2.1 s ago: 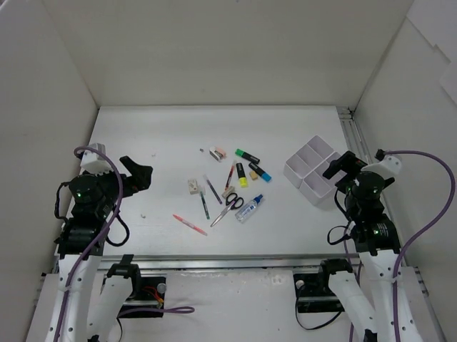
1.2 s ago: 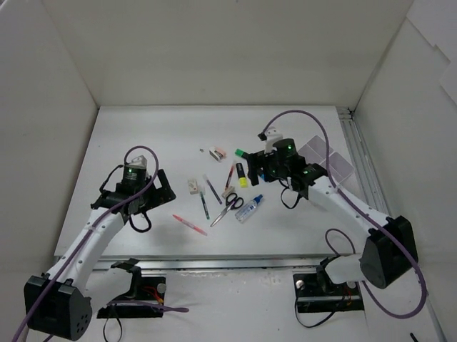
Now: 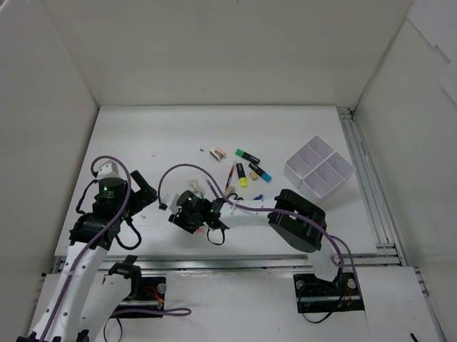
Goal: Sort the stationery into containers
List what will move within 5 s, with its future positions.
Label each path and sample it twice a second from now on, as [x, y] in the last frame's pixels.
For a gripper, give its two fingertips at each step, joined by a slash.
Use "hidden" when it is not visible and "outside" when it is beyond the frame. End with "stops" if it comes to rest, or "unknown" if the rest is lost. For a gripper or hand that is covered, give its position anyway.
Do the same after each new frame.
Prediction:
pink highlighter pen: [190, 224] hidden [239, 178] [283, 179] [294, 184] [294, 185] [294, 185] [292, 186] [269, 193] [252, 203] [253, 197]
clear pen cap: [204, 190] [204, 190] [204, 190] hidden hidden hidden hidden hidden hidden [218, 175] [218, 179]
robot's left gripper: [132, 205]/[155, 191] [134, 205]/[157, 191] [164, 176]/[188, 173] [202, 186]/[222, 191] [208, 187]/[218, 189] [205, 188]/[212, 189] [206, 190]/[210, 191] [207, 191]/[207, 191] [203, 174]/[203, 174] [218, 176]/[218, 177] [220, 178]/[220, 178]
robot's right gripper: [184, 226]/[186, 220] [192, 222]/[192, 222] [236, 176]/[237, 176] [290, 175]/[291, 175] [291, 177]/[292, 177] [292, 180]/[293, 180] [292, 180]/[293, 180] [289, 182]/[290, 182] [263, 188]/[263, 188] [245, 204]/[245, 203] [242, 204]/[242, 203]

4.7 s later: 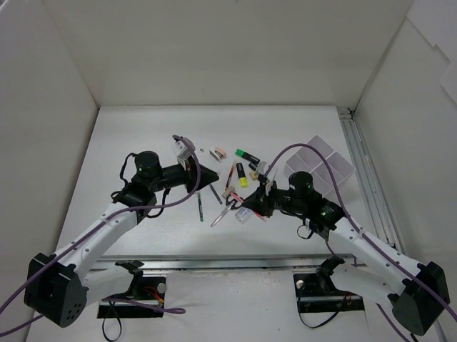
pink highlighter pen: [248, 207] [255, 192] [252, 189] [247, 193] [240, 196] [237, 198] [236, 199] [234, 200] [232, 202] stops
clear pen cap: [218, 175] [217, 181] [216, 196] [220, 210] [225, 217] [224, 216] stops
robot's left gripper: [219, 176]/[219, 177] [219, 181]/[219, 181] [215, 200]/[215, 200] [219, 212]/[220, 212] [225, 220]/[225, 220] [224, 217]/[224, 217] stops
robot's right gripper: [242, 205]/[242, 204] [249, 197]/[249, 196] [250, 179]/[249, 178] [250, 193]/[249, 192] [240, 196]/[239, 195] [237, 199]/[237, 198] [234, 201]/[233, 201] stops

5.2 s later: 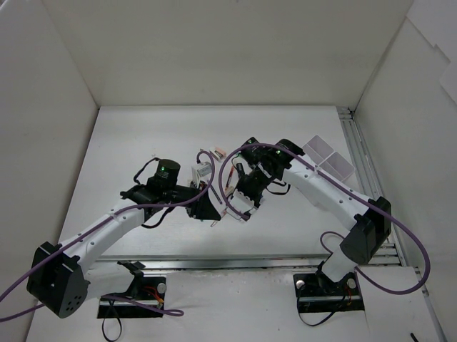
pink highlighter pen: [230, 203] [230, 202] [229, 202] [229, 202] [228, 202] [228, 199] [228, 197] [241, 147] [234, 155] [224, 172] [225, 188]
clear pen cap: [221, 216] [221, 216] [221, 216] [221, 216] [221, 215] hidden hidden hidden hidden [218, 190] [217, 204]
robot's left gripper: [221, 218]/[221, 218] [221, 218]/[221, 218] [221, 217]/[221, 217] [221, 217]/[221, 217] [221, 215]/[221, 216] [227, 210]/[227, 210] [225, 206]/[225, 206] [237, 167]/[237, 168] [229, 175]/[229, 175] [217, 192]/[218, 192] [217, 206]/[218, 206]
robot's right gripper: [233, 202]/[233, 202] [232, 200]/[231, 199] [232, 200]/[231, 200] [231, 202]/[230, 202] [228, 205]/[227, 204] [230, 203]/[229, 203] [228, 202]/[227, 201] [220, 219]/[220, 219] [233, 211]/[225, 202] [248, 197]/[234, 171] [236, 192]/[221, 169]

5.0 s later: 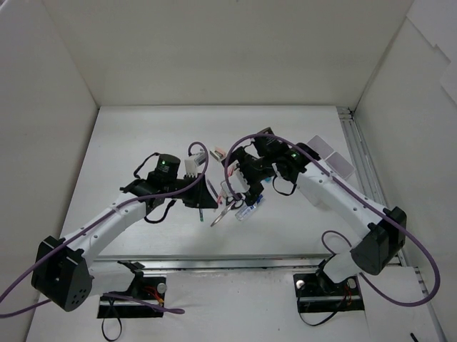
pink highlighter pen: [225, 188] [221, 189] [219, 190] hidden hidden hidden [288, 131] [320, 123] [318, 125] [316, 137] [313, 147]
robot's left gripper: [217, 206]/[217, 206] [219, 206]/[219, 206] [218, 205]/[218, 205] [219, 206]/[219, 206] [216, 200]/[219, 201] [176, 166]/[198, 173] [169, 175]/[192, 178] [170, 177]/[193, 180] [167, 176]/[190, 178] [165, 178]/[189, 180] [161, 179]/[185, 181]
robot's right gripper: [237, 191]/[223, 168] [225, 186]/[222, 182] [227, 188]/[226, 187] [228, 190]/[228, 189] [227, 191]/[226, 190] [233, 166]/[233, 165] [282, 136]/[283, 136] [319, 129]/[320, 129] [315, 131]/[316, 131] [315, 136]/[318, 135] [313, 134]/[330, 131]

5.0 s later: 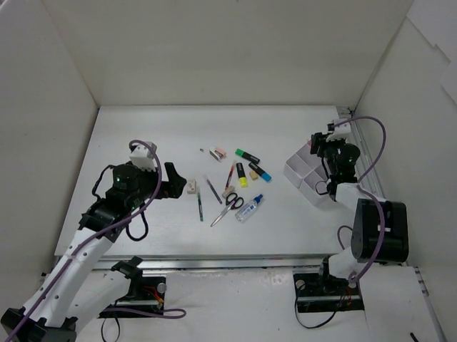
purple pen: [213, 190] [213, 190] [213, 190] [213, 190] [213, 190] [211, 185] hidden hidden [313, 142] hidden hidden
robot's left gripper: [161, 179]/[186, 180] [158, 186]/[182, 184] [146, 199]/[170, 190] [146, 203]/[170, 195] [146, 205]/[170, 196] [147, 204]/[170, 195] [160, 198]/[182, 193] [168, 198]/[190, 193] [174, 198]/[196, 194] [180, 197]/[202, 195] [195, 201]/[208, 200]
robot's right gripper: [313, 136]/[325, 134] [280, 128]/[306, 118] [213, 168]/[232, 154] [205, 188]/[220, 177] [208, 185]/[208, 184] [201, 170]/[201, 170] [287, 120]/[288, 120] [323, 120]/[324, 120] [316, 130]/[317, 130] [315, 123]/[331, 120] [304, 134]/[331, 132]

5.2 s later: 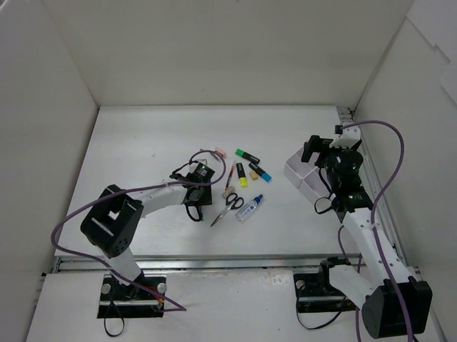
green pen: [200, 204] [199, 204] [212, 200] [223, 191] [260, 160] [317, 135] hidden hidden hidden hidden hidden
robot's left gripper: [201, 203]/[207, 203] [201, 202]/[201, 202] [216, 196]/[216, 196] [218, 195]/[218, 195] [205, 182]/[227, 192] [205, 173]/[226, 180] [214, 172]/[234, 179] [215, 174]/[233, 181] [222, 175]/[236, 181] [227, 177]/[228, 177] [221, 179]/[221, 179]
robot's right gripper: [305, 143]/[331, 145] [287, 159]/[311, 160] [234, 173]/[249, 168] [218, 182]/[222, 181] [245, 154]/[246, 154] [327, 122]/[330, 123] [327, 130]/[329, 130] [319, 135]/[334, 137] [323, 128]/[349, 134] [314, 149]/[338, 155] [267, 158]/[286, 158]

